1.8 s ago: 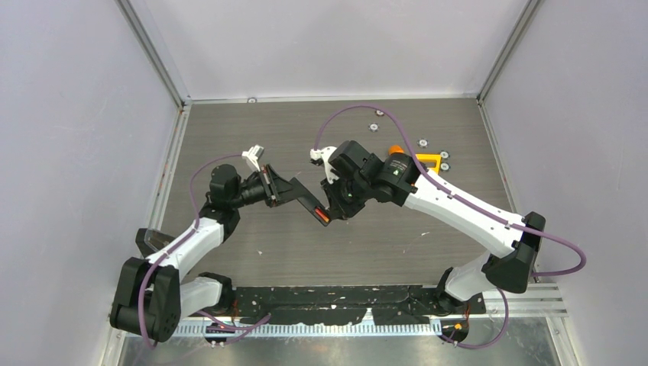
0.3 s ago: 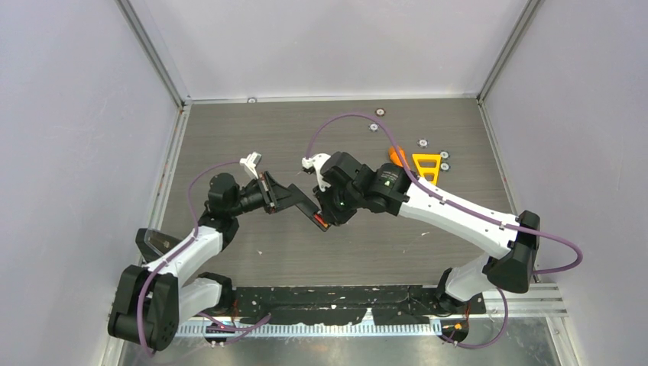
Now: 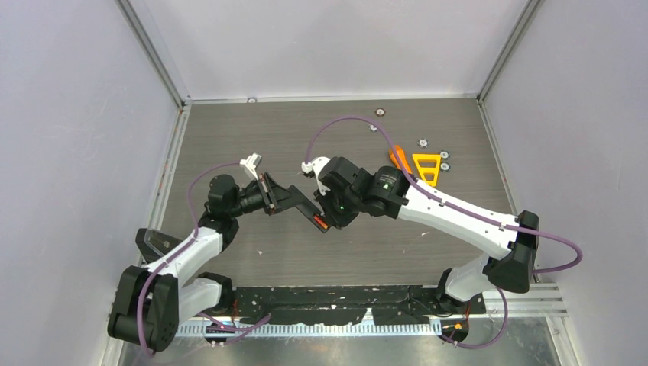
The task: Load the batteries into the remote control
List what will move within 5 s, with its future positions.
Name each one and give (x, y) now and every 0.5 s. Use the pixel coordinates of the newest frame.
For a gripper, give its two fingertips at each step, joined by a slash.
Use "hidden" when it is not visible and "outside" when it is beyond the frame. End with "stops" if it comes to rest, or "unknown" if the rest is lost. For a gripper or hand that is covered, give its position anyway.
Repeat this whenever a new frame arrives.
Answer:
black remote control: (309, 208) (309, 212) (310, 213) (310, 213) (310, 213) (310, 213) (310, 208) (305, 191) (296, 176) (294, 170) (293, 169)
orange and black battery: (320, 222) (319, 227) (319, 229) (319, 229) (319, 228) (319, 228) (320, 222) (319, 202) (312, 182) (309, 175) (309, 174)
orange and black battery: hidden (322, 225) (322, 226) (322, 226) (322, 225) (322, 225) (323, 219) (320, 198) (313, 178) (310, 170) (310, 169)
robot's left gripper: (303, 199)/(304, 198) (304, 201)/(304, 200) (304, 203)/(305, 202) (305, 203)/(305, 202) (305, 203)/(305, 202) (305, 203)/(305, 202) (305, 200)/(305, 199) (298, 181)/(297, 178) (285, 166)/(283, 164) stops
robot's right gripper: (329, 221)/(331, 220) (331, 225)/(332, 223) (329, 225)/(330, 223) (327, 228)/(329, 226) (326, 230)/(329, 227) (325, 230)/(332, 223) (322, 219)/(336, 209) (326, 185)/(350, 181) (315, 170)/(334, 172) (320, 164)/(330, 168) (320, 164)/(325, 167)

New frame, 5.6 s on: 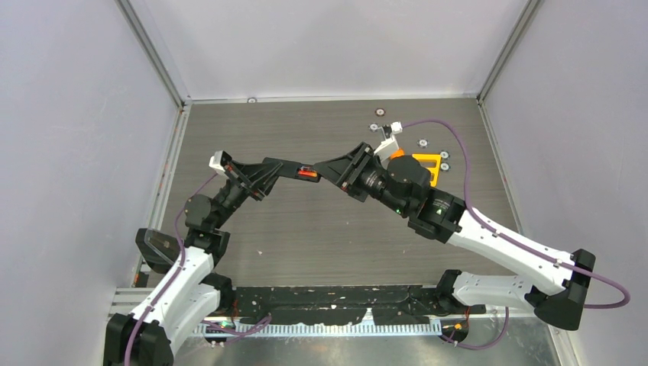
black remote control: (292, 170) (293, 173) (295, 177) (294, 186) (292, 196) (294, 199) (296, 197) (297, 194) (292, 191) stops
orange and black battery: (308, 174) (310, 179) (313, 186) (309, 199) (306, 211) (306, 213) (308, 212) (308, 210) (304, 206) hidden hidden
orange and black battery: (309, 170) (311, 174) (315, 182) (311, 195) (308, 208) (309, 210) (311, 210) (311, 207) (307, 204) hidden hidden
robot's left gripper: (282, 163)/(280, 161) (282, 163)/(279, 160) (285, 168)/(284, 167) (289, 175)/(289, 175) (285, 186)/(286, 185) (288, 188)/(290, 187) (291, 187)/(293, 186) (291, 184)/(293, 183) (287, 183)/(289, 182) (285, 179)/(287, 179) (283, 178)/(286, 179)
robot's right gripper: (315, 166)/(320, 169) (313, 167)/(316, 169) (313, 167)/(327, 175) (346, 165)/(366, 167) (348, 196)/(373, 187) (352, 200)/(369, 188) (359, 201)/(370, 193) (358, 200)/(367, 194) (335, 192)/(344, 183) (313, 205)/(322, 194) (311, 210)/(321, 200)

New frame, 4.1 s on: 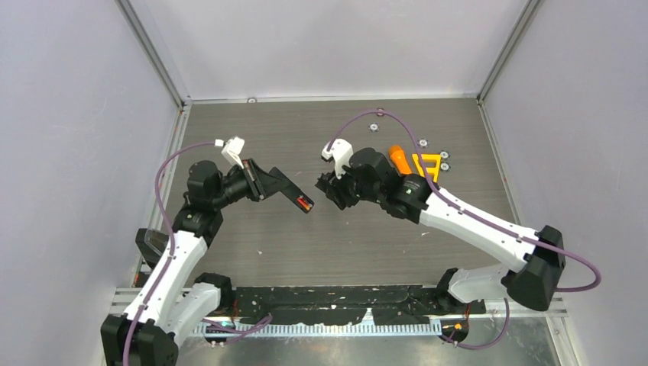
robot's right gripper: (329, 194)/(338, 184) (310, 205)/(320, 195) (311, 211)/(321, 201) (312, 210)/(321, 200) (310, 209)/(319, 199) (309, 210)/(318, 200) (309, 210)/(318, 200) (307, 209)/(316, 199) (309, 209)/(316, 201) (311, 206)/(318, 200) (311, 203)/(323, 194)

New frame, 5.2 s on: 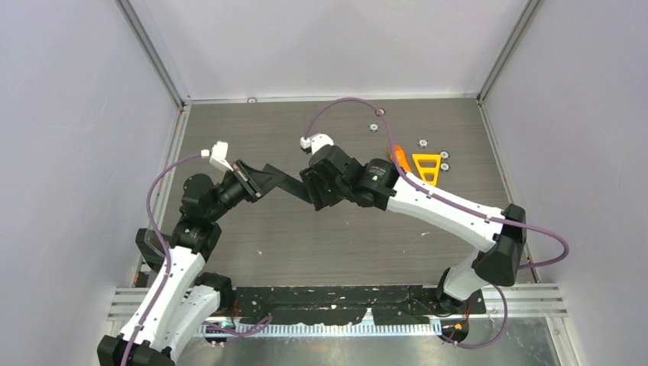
black remote control: (290, 184) (295, 181) (293, 175) (292, 171) (290, 170) (289, 170) (289, 171) (289, 170) (290, 172) (295, 181) (299, 192)
black battery cover: (305, 193) (311, 190) (311, 181) (310, 175) (308, 174) (307, 175) (307, 175) (307, 174) (308, 177) (311, 190) (311, 207)
robot's left gripper: (283, 176)/(284, 175) (285, 172)/(285, 170) (284, 170)/(283, 167) (280, 162)/(278, 160) (279, 163)/(278, 161) (279, 164)/(278, 162) (279, 164)/(277, 161) (279, 164)/(278, 162) (278, 164)/(276, 162) (286, 174)/(285, 171) (292, 178)/(291, 176)
robot's right gripper: (313, 197)/(330, 188) (319, 180)/(340, 176) (312, 165)/(336, 167) (308, 175)/(324, 181) (307, 174)/(316, 181) (309, 169)/(311, 171) (306, 167)/(310, 173) (301, 172)/(304, 175) (298, 169)/(301, 173) (320, 161)/(330, 169) (324, 191)/(333, 191)

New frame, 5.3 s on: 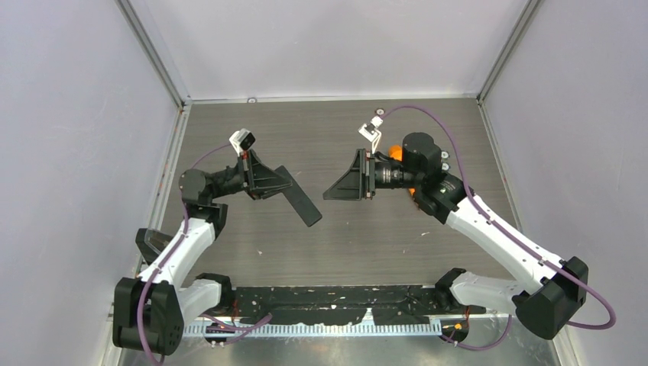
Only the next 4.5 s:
black remote control: (298, 196) (296, 205) (298, 204) (304, 199) (337, 187) (363, 194) (361, 196) (355, 198) stops
black battery cover: (310, 213) (306, 226) (307, 225) (313, 218) (342, 204) (369, 206) (367, 208) (360, 210) stops
robot's left gripper: (292, 182)/(291, 179) (292, 191)/(291, 190) (293, 190)/(292, 190) (295, 184)/(293, 181) (257, 191)/(280, 184) (240, 186)/(266, 184) (236, 189)/(263, 186) (231, 193)/(258, 187) (227, 203)/(255, 198) (224, 207)/(253, 203)
robot's right gripper: (324, 196)/(330, 194) (300, 199)/(304, 196) (295, 215)/(298, 210) (297, 209)/(298, 207) (341, 192)/(345, 191) (370, 197)/(373, 196) (365, 199)/(368, 197) (346, 207)/(362, 201) (372, 190)/(403, 189) (467, 179)/(501, 193)

